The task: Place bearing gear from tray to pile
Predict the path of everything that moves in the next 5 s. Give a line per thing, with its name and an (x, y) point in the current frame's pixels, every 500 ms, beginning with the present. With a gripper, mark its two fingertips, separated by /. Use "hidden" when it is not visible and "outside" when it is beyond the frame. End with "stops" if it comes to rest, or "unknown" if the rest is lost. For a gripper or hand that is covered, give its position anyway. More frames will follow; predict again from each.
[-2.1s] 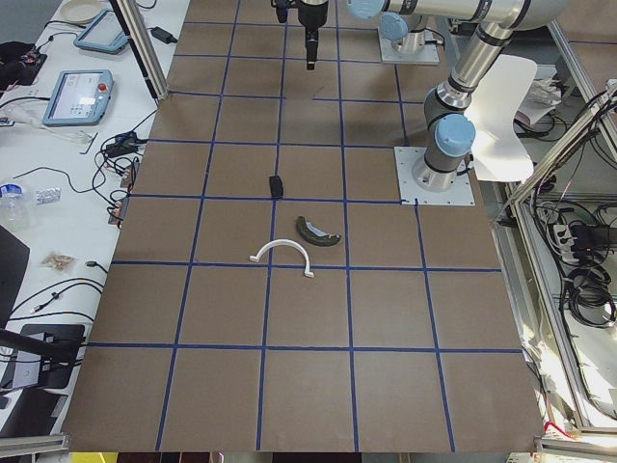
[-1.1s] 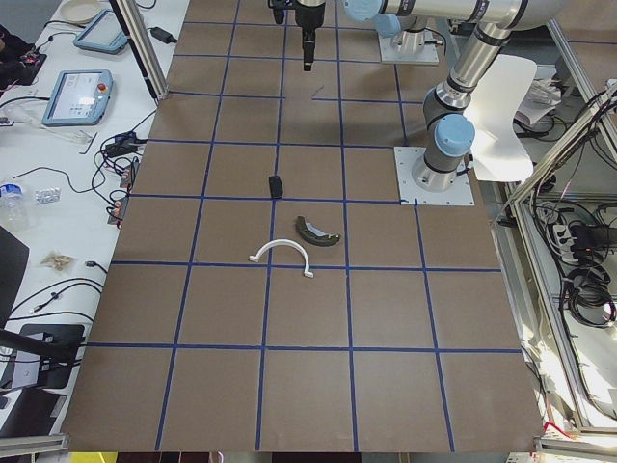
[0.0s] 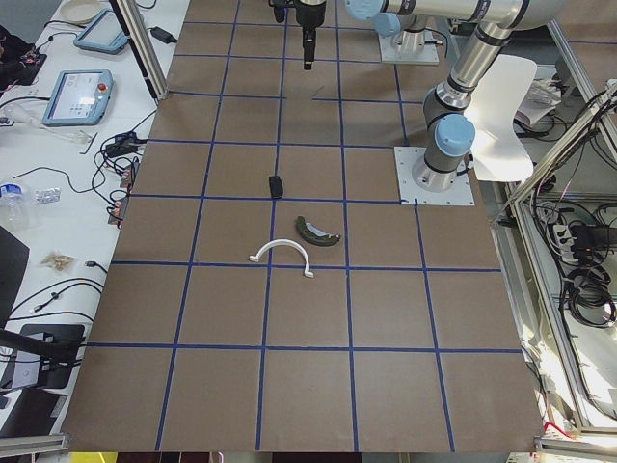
robot's right gripper: outside outside outside outside outside outside outside outside (269, 3)/(269, 0) (274, 45)/(275, 42) (291, 85)/(292, 82)

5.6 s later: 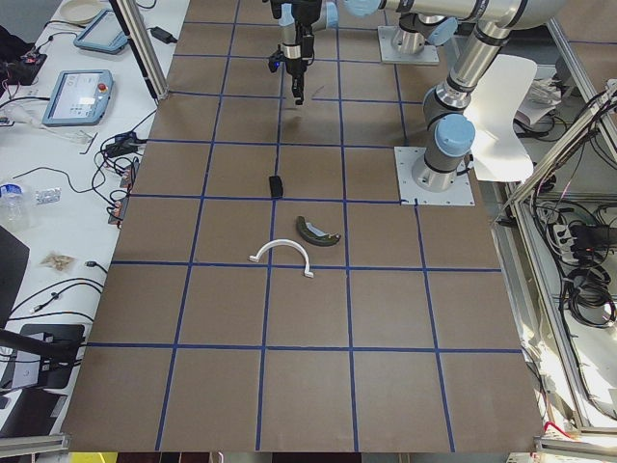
small black bearing gear: (299, 102) (299, 107) (300, 112) (300, 112) (300, 112) (300, 112) (301, 114) (297, 111) (291, 113) (284, 128) (292, 158)
robot's left gripper: (301, 65)/(297, 45) (295, 61)/(292, 40) (297, 79)/(296, 59) (306, 94)/(304, 74) (304, 103)/(302, 86) (300, 112)/(298, 98) (301, 116)/(300, 104) (298, 113)/(298, 108) (289, 112)/(289, 108) (283, 133)/(284, 129) (291, 170)/(292, 165)
robot's right gripper: (300, 104)/(301, 101) (291, 98)/(294, 88) (275, 68)/(280, 57) (275, 24)/(278, 13) outside outside outside outside outside outside outside

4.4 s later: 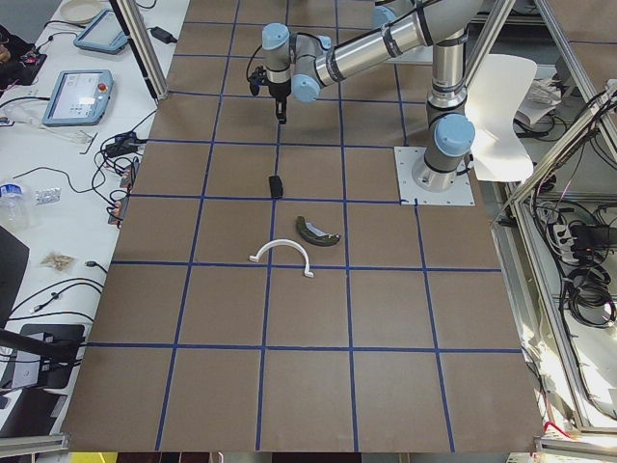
small black bearing gear: (282, 122) (290, 151) (297, 181) (300, 190) stops
small black bearing gear: hidden hidden hidden hidden hidden hidden hidden hidden hidden (297, 85) (303, 101)
robot's left gripper: (283, 127)/(283, 122) (288, 162)/(290, 157) (298, 187)/(299, 182) (299, 197)/(301, 185) (295, 191)/(296, 170) (290, 163)/(288, 143) (285, 110)/(284, 91) (289, 66)/(288, 47) (293, 59)/(293, 39) (299, 60)/(301, 41) (303, 62)/(305, 43)
robot's right gripper: outside outside outside outside outside outside outside (289, 14)/(290, 11) (286, 53)/(287, 50) (297, 89)/(299, 86) (306, 103)/(307, 100)

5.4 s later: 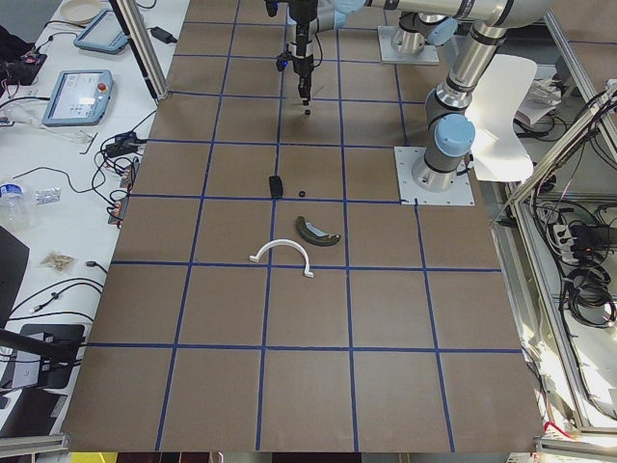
small black bearing gear: (308, 112) (308, 112) (308, 112) (308, 112) (305, 113) (303, 115) (301, 121) (300, 144) (301, 167) (305, 189) (305, 196)
robot's left gripper: (301, 65)/(303, 46) (300, 92)/(301, 73) (299, 110)/(297, 93) (304, 112)/(301, 97) (307, 120)/(305, 106) (305, 118)/(304, 111) (298, 119)/(298, 115) (295, 141)/(296, 136) (298, 174)/(299, 169) (301, 193)/(302, 188) (300, 199)/(301, 187)
robot's right gripper: (306, 105)/(307, 101) (287, 88)/(293, 77) (273, 43)/(280, 33) (284, 6)/outside outside outside outside stops

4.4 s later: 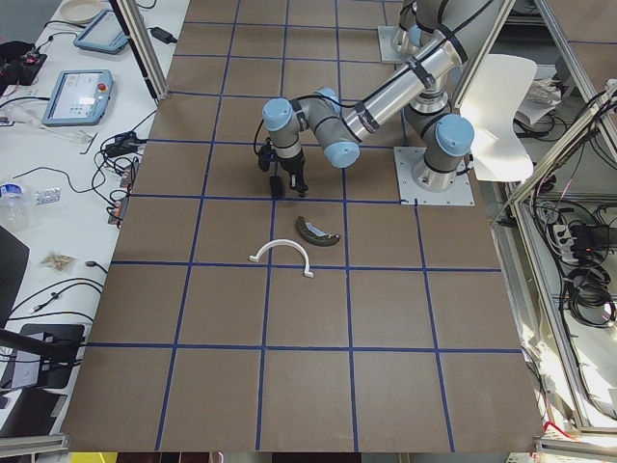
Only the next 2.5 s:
small black bearing gear: (305, 188) (305, 194) (306, 200) stops
robot's left gripper: (301, 191)/(302, 186) (301, 196)/(301, 189) (296, 194)/(299, 174) (295, 143)/(295, 122) (299, 72)/(299, 52) (295, 66)/(296, 46)

